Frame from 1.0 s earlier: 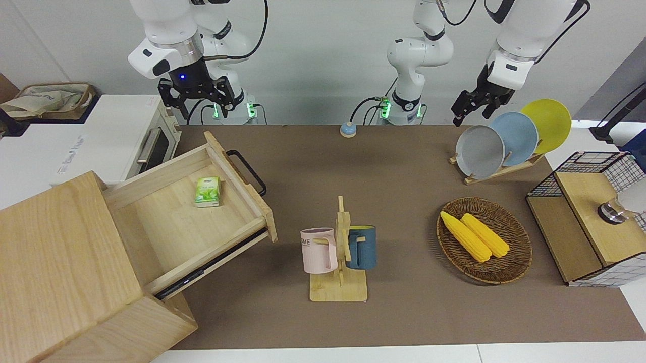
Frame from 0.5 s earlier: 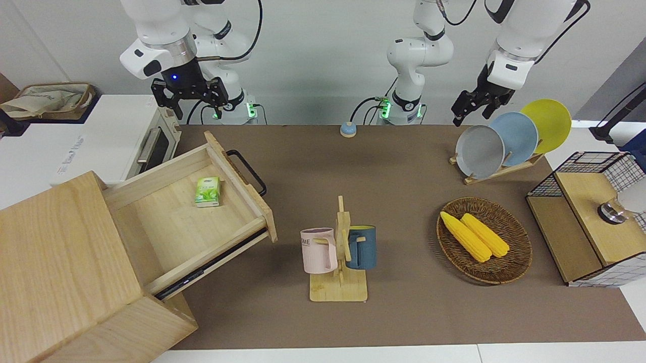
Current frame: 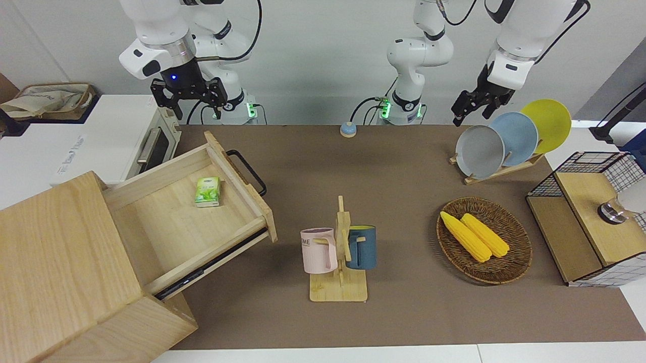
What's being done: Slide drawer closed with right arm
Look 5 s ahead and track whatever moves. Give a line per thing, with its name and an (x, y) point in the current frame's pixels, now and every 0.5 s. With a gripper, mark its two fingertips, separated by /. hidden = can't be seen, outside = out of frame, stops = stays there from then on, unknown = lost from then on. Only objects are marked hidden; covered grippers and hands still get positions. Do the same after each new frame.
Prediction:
wooden drawer with black handle: (188, 214) (188, 214) (188, 214) (188, 214) (188, 214) (188, 214) (185, 215) (175, 221) (151, 234) (131, 245) (103, 261)
small green packet: (207, 192) (207, 192) (207, 192) (207, 192) (207, 192) (207, 192) (205, 193) (194, 199) (170, 211) (149, 222) (123, 235)
robot's right gripper: (182, 117)/(218, 116) (194, 117)/(215, 120) (220, 116)/(226, 118) (255, 118)/(260, 120) (266, 147)/(270, 150) (268, 167)/(271, 171) (263, 180)/(266, 183) (249, 190)/(251, 193) (226, 199)/(228, 202) (205, 208)/(207, 210) (177, 219)/(178, 221)

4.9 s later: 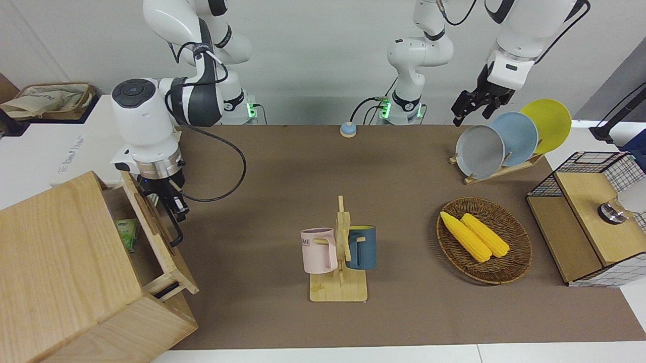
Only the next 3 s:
wooden drawer with black handle: (106, 259) (85, 271) stops
robot's right gripper: (180, 217)/(182, 219) (157, 225)/(158, 227) (155, 226)/(156, 228) (159, 225)/(161, 227) (194, 205)/(200, 209) (199, 169)/(223, 175) (184, 138)/(220, 140)

